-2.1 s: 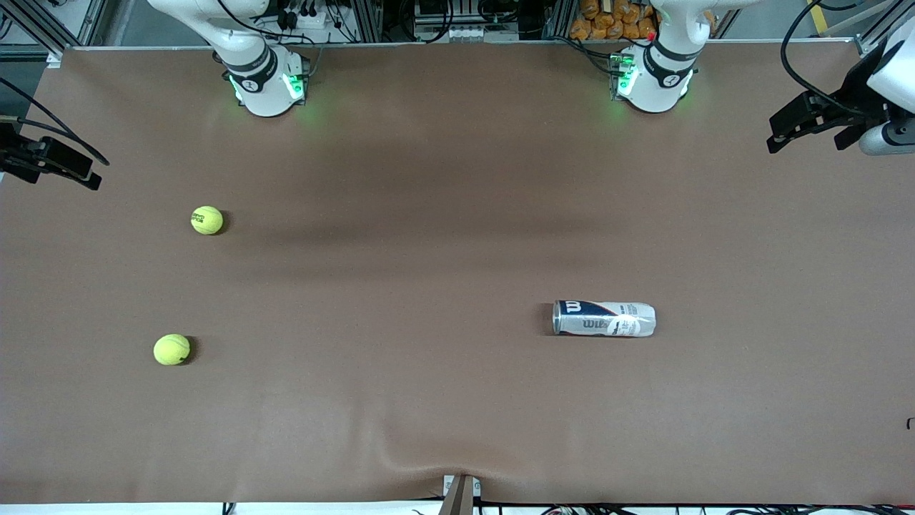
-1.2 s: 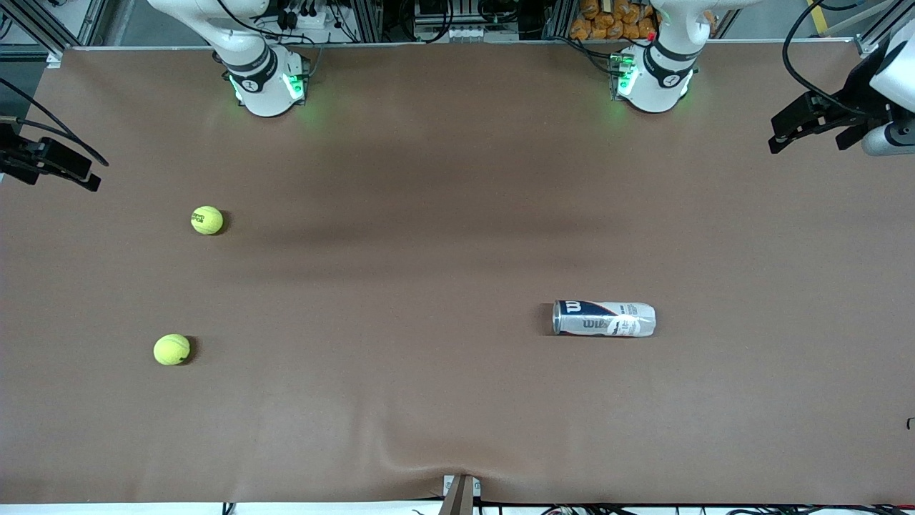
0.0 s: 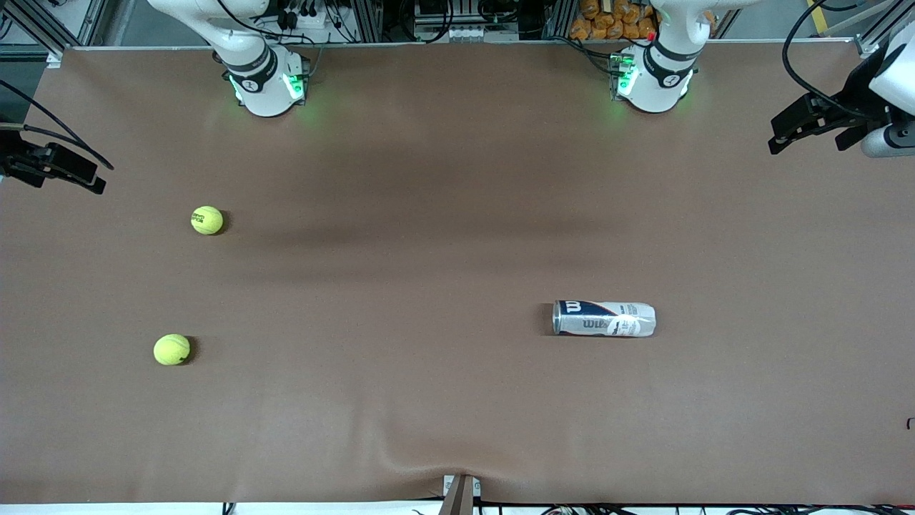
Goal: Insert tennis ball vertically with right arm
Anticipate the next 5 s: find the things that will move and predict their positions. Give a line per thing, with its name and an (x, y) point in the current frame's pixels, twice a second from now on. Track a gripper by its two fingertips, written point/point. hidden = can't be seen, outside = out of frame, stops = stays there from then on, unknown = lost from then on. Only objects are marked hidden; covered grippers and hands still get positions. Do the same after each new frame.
robot's left gripper: (772, 151)/(836, 145) (771, 154)/(834, 148) (768, 158)/(831, 152) (767, 158)/(830, 153) (765, 158)/(828, 153) (764, 158)/(827, 153) (764, 157)/(826, 153) (761, 150)/(826, 146) (751, 146)/(815, 143) (742, 171)/(804, 169) (664, 227)/(717, 237)
robot's right gripper: (46, 183)/(102, 188) (49, 184)/(105, 190) (53, 184)/(108, 190) (64, 187)/(118, 193) (65, 187)/(118, 193) (79, 187)/(131, 193) (90, 184)/(138, 191) (106, 180)/(152, 188) (127, 180)/(170, 187) (137, 186)/(179, 194) (142, 192)/(182, 200)

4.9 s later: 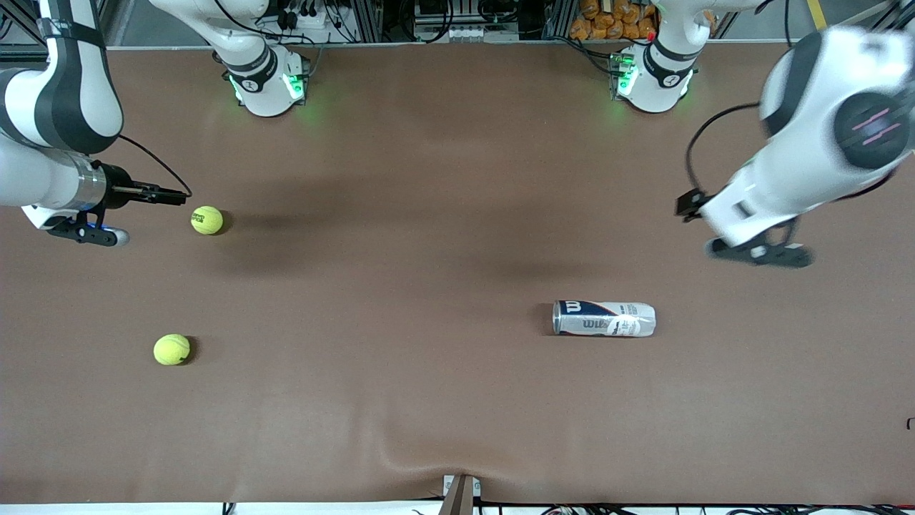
yellow tennis ball: (207, 220) (207, 220) (207, 220) (207, 220) (207, 220) (207, 220) (207, 220) (185, 233) (165, 230) (145, 226) (136, 222)
white and blue tennis ball can: (603, 319) (603, 319) (603, 319) (603, 319) (603, 319) (603, 319) (605, 320) (585, 323) (523, 309) (461, 295) (407, 283)
robot's left gripper: (688, 218)/(744, 223) (642, 259)/(681, 286) (640, 289)/(657, 328) (638, 296)/(643, 336) (632, 297)/(635, 336) (632, 299)/(635, 337) (634, 303)/(636, 334) (614, 306)/(617, 335) (511, 291)/(516, 321) (431, 281)/(441, 310) (417, 285)/(431, 311)
robot's right gripper: (142, 190)/(182, 198) (148, 191)/(185, 200) (165, 193)/(200, 203) (175, 205)/(207, 214) (185, 213)/(216, 222) (191, 212)/(221, 220) (198, 214)/(219, 220) (176, 228)/(199, 234) (130, 228)/(156, 234) (110, 228)/(137, 233) (130, 217)/(159, 225)

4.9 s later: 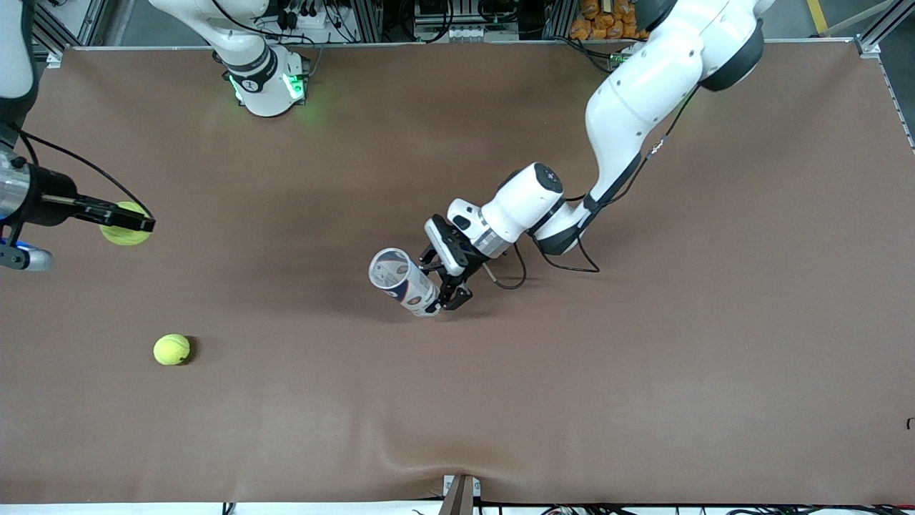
yellow tennis ball: (127, 223) (204, 217) (293, 225) (337, 243) (370, 255) (393, 263) (408, 266) (415, 269) (422, 277) stops
white and blue tennis ball can: (406, 283) (414, 284) (414, 283) (416, 283) (419, 283) (423, 283) stops
robot's right gripper: (124, 218)/(152, 225) (197, 204)/(227, 217) (294, 215)/(321, 233) (337, 238)/(361, 259) (365, 244)/(387, 264) (395, 249)/(417, 269) (400, 255)/(423, 274) (411, 253)/(433, 272) (402, 253)/(434, 281) (321, 275)/(356, 303) (191, 291)/(233, 308)

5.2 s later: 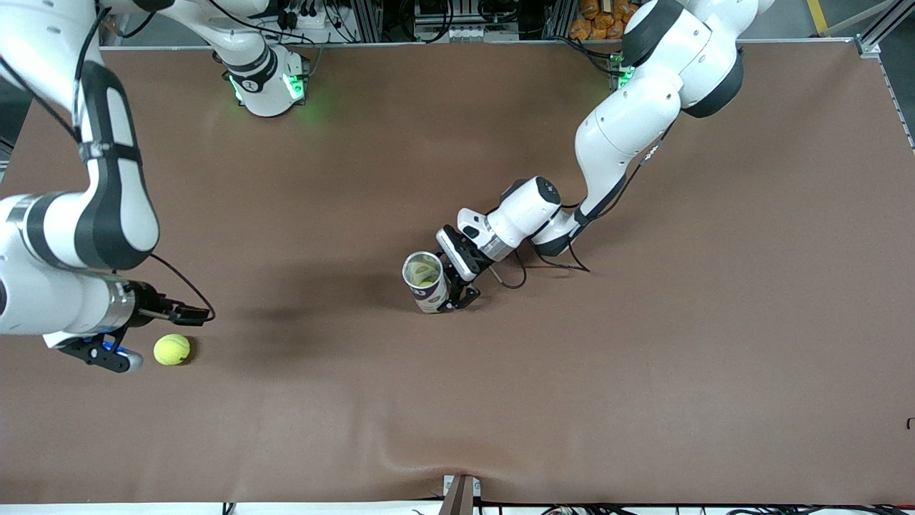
yellow tennis ball: (172, 349) (172, 349) (172, 349) (172, 349) (175, 342) (186, 320) (231, 297) (321, 272) (410, 248) (415, 264) (422, 275)
robot's right gripper: (163, 300)/(203, 314) (133, 344)/(175, 344) (134, 359)/(174, 349) (152, 354)/(191, 344) (157, 353)/(185, 346) (163, 337)/(192, 332) (225, 292)/(257, 295) (322, 260)/(351, 273) (401, 239)/(427, 254) (402, 254)/(428, 268) (412, 266)/(437, 281)

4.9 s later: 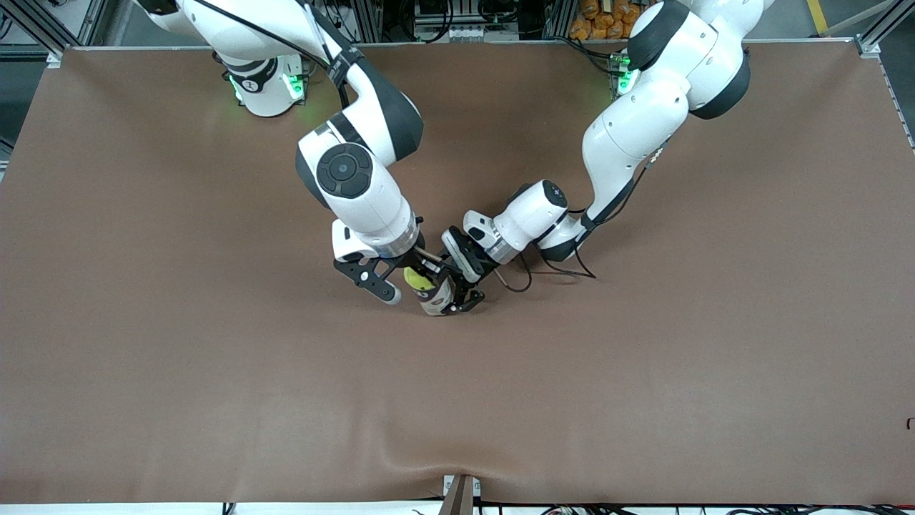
robot's left gripper: (430, 284)/(445, 311) (430, 284)/(446, 311) (430, 285)/(446, 311) (430, 284)/(447, 312) (430, 281)/(448, 313) (443, 279)/(461, 310) (475, 275)/(495, 305) (515, 264)/(542, 296) (564, 246)/(602, 277) (617, 243)/(667, 262) (718, 253)/(778, 264)
robot's right gripper: (410, 265)/(435, 280) (410, 260)/(446, 281) (393, 270)/(429, 293) (290, 277)/(333, 294) (204, 286)/(248, 293) (183, 264)/(229, 264) (132, 219)/(182, 218) (71, 193)/(128, 188) (50, 160)/(108, 160) (61, 175)/(116, 178) (53, 177)/(110, 179)

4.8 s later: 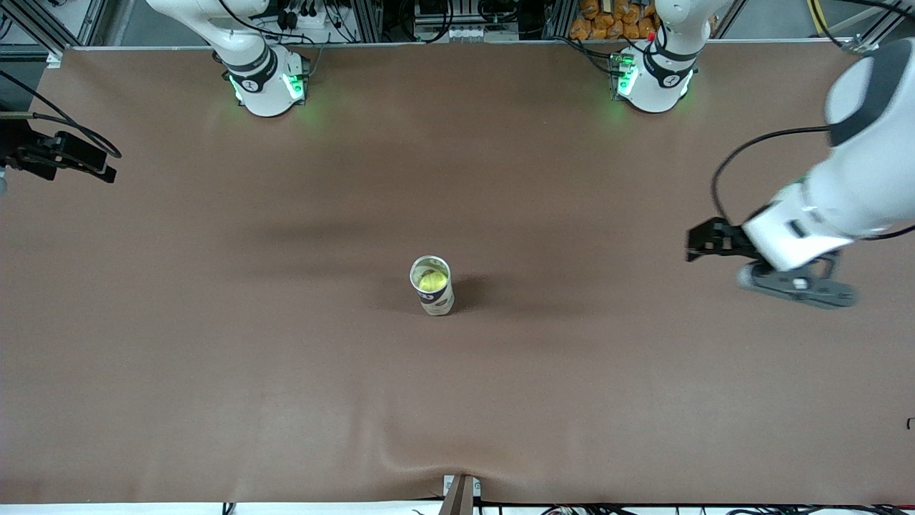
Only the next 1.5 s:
robot's left gripper: (689, 259)/(745, 272) (736, 237)/(803, 246) (757, 226)/(821, 227) (771, 161)/(836, 158)

